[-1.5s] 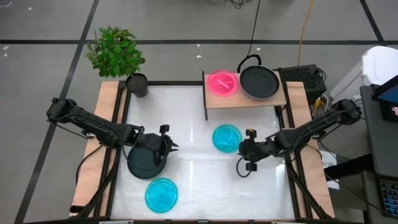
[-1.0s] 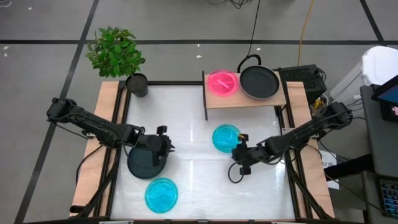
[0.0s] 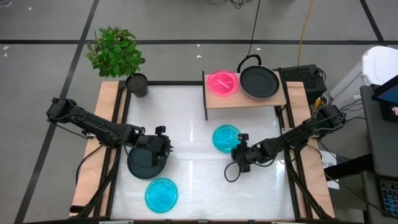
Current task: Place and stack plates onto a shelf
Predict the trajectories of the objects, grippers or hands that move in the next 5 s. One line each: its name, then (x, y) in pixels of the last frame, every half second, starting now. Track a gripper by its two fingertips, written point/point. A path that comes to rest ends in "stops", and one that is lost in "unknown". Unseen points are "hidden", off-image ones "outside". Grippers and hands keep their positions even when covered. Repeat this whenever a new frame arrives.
translucent blue plate: (227, 138) (226, 137) (226, 135) (224, 131) (220, 114) (222, 90) (225, 75) (223, 80) stops
robot's right gripper: (233, 153)/(233, 151) (232, 152)/(232, 152) (227, 157)/(227, 157) (225, 148)/(225, 148) (221, 134)/(221, 134) (225, 108)/(225, 108) (224, 90)/(224, 90) (223, 90)/(223, 90) (222, 92)/(222, 92) stops

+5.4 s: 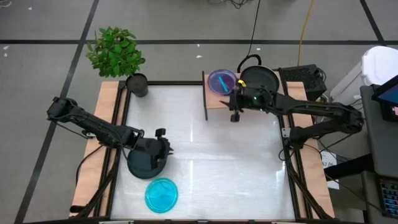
dark teal plate: (147, 159) (147, 159) (147, 159) (147, 159) (147, 159) (147, 159) (147, 159) (147, 159) (147, 159) (148, 158) (155, 150)
robot's left gripper: (173, 151)/(173, 154) (164, 156)/(164, 159) (153, 149)/(154, 152) (139, 170)/(138, 173) (135, 175)/(135, 179) (138, 177)/(138, 180) (139, 176)/(138, 179) (139, 177)/(138, 180) (140, 173)/(137, 183) (140, 175)/(139, 176) (144, 168)/(144, 168)
robot's right gripper: (219, 99)/(220, 95) (220, 130)/(220, 125) (221, 135)/(220, 130) stops

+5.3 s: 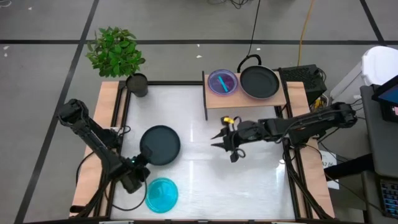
dark teal plate: (160, 145) (171, 148) (183, 151) (187, 152) (189, 153) (189, 151) (192, 149) (202, 142) (217, 119) (232, 94) (248, 68)
robot's left gripper: (150, 160)/(149, 160) (164, 160)/(163, 160) (171, 164)/(170, 165) (174, 165)/(173, 165) (174, 164)/(174, 165) (178, 163)/(176, 164) (189, 160)/(185, 172) (182, 145)/(181, 160) (174, 135)/(175, 149) (173, 136)/(175, 149) (175, 139)/(177, 152)
robot's right gripper: (211, 143)/(210, 138) (203, 150)/(202, 147) (203, 159)/(202, 155) (205, 164)/(202, 160) (204, 162)/(202, 160) (204, 163)/(204, 163) (204, 162)/(204, 162) (214, 158)/(214, 158) (223, 141)/(223, 141) (236, 106)/(236, 106) (245, 88)/(245, 88)

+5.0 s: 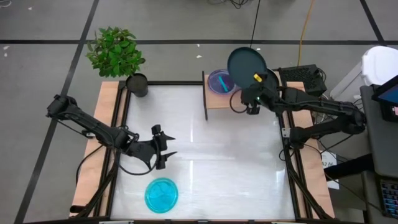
dark teal plate: (248, 68) (257, 68) (259, 73) (260, 76) (261, 78) (261, 82) stops
robot's left gripper: (175, 139)/(177, 152) (176, 140)/(178, 152) (177, 139)/(179, 151) (177, 139)/(179, 151) (174, 142)/(176, 154) (174, 142)/(176, 154) (172, 142)/(174, 154) (171, 150)/(171, 163) (160, 171)/(156, 184) (151, 183)/(144, 194) (151, 190)/(143, 198)
robot's right gripper: (245, 88)/(245, 88) (253, 86)/(253, 86) (256, 90)/(256, 90) (256, 91)/(256, 90) (255, 94)/(256, 90) (256, 95)/(258, 90) (255, 96)/(258, 89) (250, 104)/(253, 96) (237, 124)/(238, 116) (235, 132)/(236, 123) (234, 131)/(235, 123)

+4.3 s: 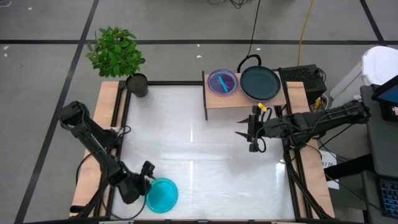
translucent blue plate: (161, 195) (161, 195) (160, 195) (165, 185) (174, 170) (187, 137) (197, 102) (211, 86) (220, 76) (221, 72) (223, 73)
robot's left gripper: (155, 179)/(149, 190) (150, 188)/(141, 197) (148, 194)/(142, 198) (148, 194)/(148, 195) (161, 180)/(161, 180) (177, 149)/(177, 150) (189, 116)/(189, 117) (206, 101)/(206, 101) (215, 92)/(215, 92) (217, 87)/(217, 87) (219, 86)/(219, 86)

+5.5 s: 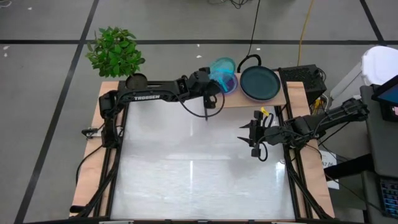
translucent blue plate: (222, 73) (223, 75) (223, 77) (223, 82) stops
robot's left gripper: (219, 85)/(219, 85) (219, 85)/(219, 86) (219, 86)/(219, 87) (219, 83)/(220, 88) (212, 84)/(213, 91) (185, 99)/(186, 105) (170, 119)/(170, 120) (157, 127)/(157, 127) (158, 131)/(158, 131) (162, 137)/(162, 137) (162, 138)/(162, 138)
robot's right gripper: (237, 136)/(238, 128) (237, 136)/(238, 128) (237, 136)/(238, 128) (237, 136)/(238, 128) (237, 136)/(238, 128) (236, 132)/(237, 123) (236, 128)/(236, 126) (238, 128)/(238, 128) (241, 128)/(241, 128) (244, 129)/(244, 129) (247, 130)/(247, 130)

